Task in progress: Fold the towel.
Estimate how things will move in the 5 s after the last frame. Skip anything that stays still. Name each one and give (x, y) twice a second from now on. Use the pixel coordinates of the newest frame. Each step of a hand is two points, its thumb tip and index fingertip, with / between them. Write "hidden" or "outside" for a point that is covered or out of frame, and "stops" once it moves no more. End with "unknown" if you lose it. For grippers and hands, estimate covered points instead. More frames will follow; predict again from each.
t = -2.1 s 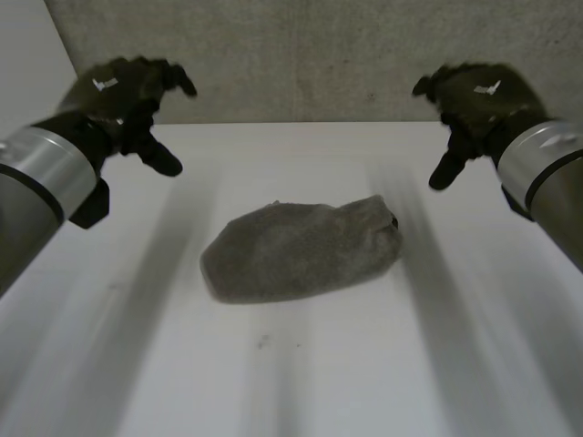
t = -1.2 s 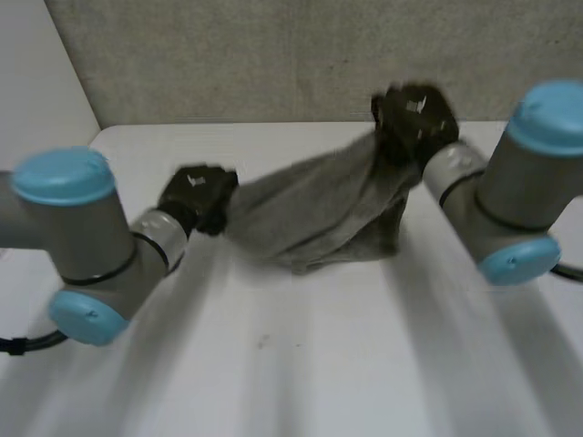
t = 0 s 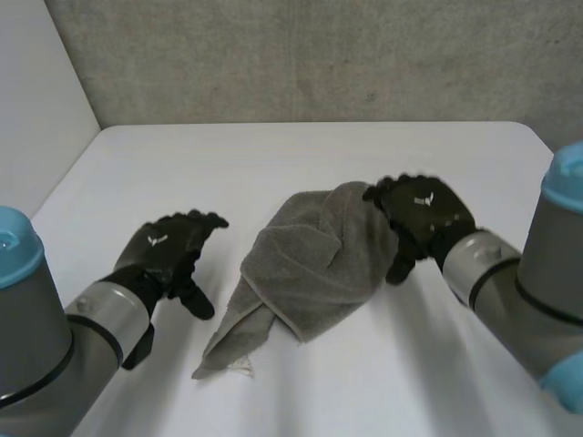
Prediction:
gray towel: (308, 267) (306, 263) (292, 241) (284, 223) (316, 230) (347, 238) (373, 245) (377, 249) (380, 254) (348, 259) (308, 264)
left hand: (209, 315)/(226, 225) (223, 313)/(234, 254) (199, 198)/(210, 186) (180, 189)/(191, 175) (230, 219)/(241, 183) (280, 248)/(291, 190) (321, 271)/(333, 195) (329, 263)/(342, 191) (336, 256)/(352, 187) (289, 250)/(303, 196) (229, 244)/(240, 207)
right hand: (393, 280)/(365, 198) (382, 333)/(356, 254) (354, 306)/(338, 245) (376, 199)/(369, 171) (382, 189)/(370, 163) (387, 179)/(372, 155) (393, 172)/(374, 149) (402, 178)/(383, 153) (410, 183)/(391, 158) (411, 228)/(389, 190) (409, 283)/(385, 228)

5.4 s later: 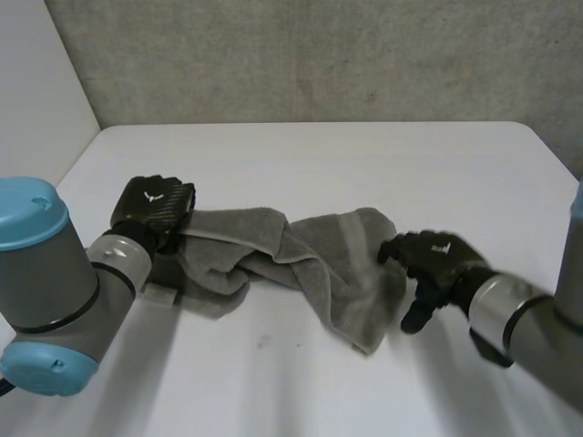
gray towel: (275, 269) (275, 269) (271, 262) (280, 188) (283, 84) (290, 152) (298, 220) (300, 227) (299, 219) (300, 213) (306, 207)
left hand: (180, 239)/(189, 217) (182, 244)/(193, 219) (172, 242)/(185, 219) (161, 169)/(176, 146) (152, 71)/(163, 40) (160, 154)/(175, 107) (169, 237)/(186, 174) (164, 217)/(179, 175) (143, 173)/(155, 155) (124, 150)/(138, 130) (170, 175)/(183, 155)
right hand: (408, 328)/(382, 259) (353, 343)/(345, 309) (420, 250)/(410, 229) (456, 246)/(438, 229) outside outside (435, 267)/(423, 246) (446, 236)/(435, 216) (472, 191)/(458, 170) (496, 134)/(475, 110) (458, 157)/(443, 134)

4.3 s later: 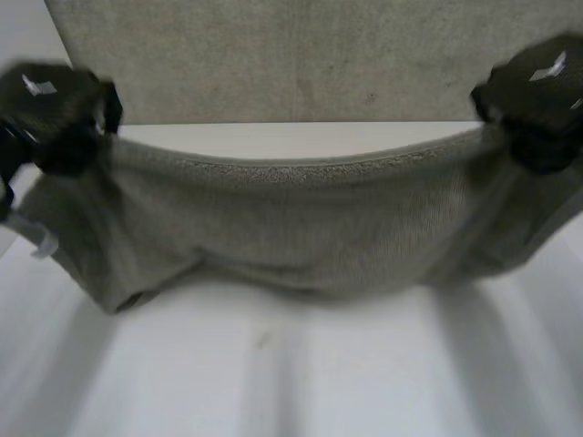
gray towel: (297, 217) (305, 208) (307, 206) (306, 218) (306, 215) (316, 212) (316, 217) (313, 224) (311, 231) (320, 241) (329, 251)
left hand: (96, 153)/(111, 131) (167, 147)/(178, 127) (175, 219)/(191, 197) (173, 257)/(192, 228) (153, 265)/(172, 235) (84, 210)/(105, 178) (90, 215)/(110, 186) (117, 240)/(135, 214) (143, 255)/(159, 232) (160, 232)/(176, 210) (178, 208)/(193, 188)
right hand: (515, 151)/(488, 124) (467, 109)/(455, 88) (444, 228)/(425, 202) (444, 264)/(423, 235) (460, 259)/(442, 233) (550, 190)/(530, 165) (537, 202)/(516, 177) (494, 238)/(472, 213) (461, 262)/(439, 238) (466, 239)/(447, 216) (472, 216)/(455, 194)

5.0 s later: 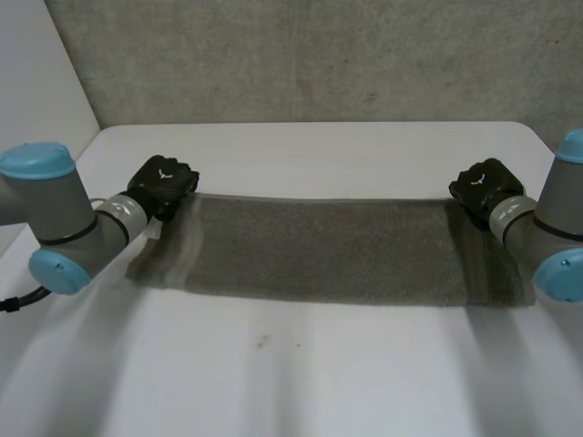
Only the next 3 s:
gray towel: (329, 251) (329, 256) (329, 259) (369, 265) (398, 273) (349, 271) (344, 273)
left hand: (178, 208)/(193, 188) (174, 222)/(204, 166) (171, 235)/(206, 157) (170, 243)/(201, 163) (171, 242)/(202, 161) (189, 248)/(222, 167) (240, 264)/(275, 189)
right hand: (472, 216)/(455, 194) (493, 254)/(470, 206) (505, 292)/(485, 243) (504, 312)/(492, 286) outside (344, 238)/(324, 202) (415, 304)/(385, 240)

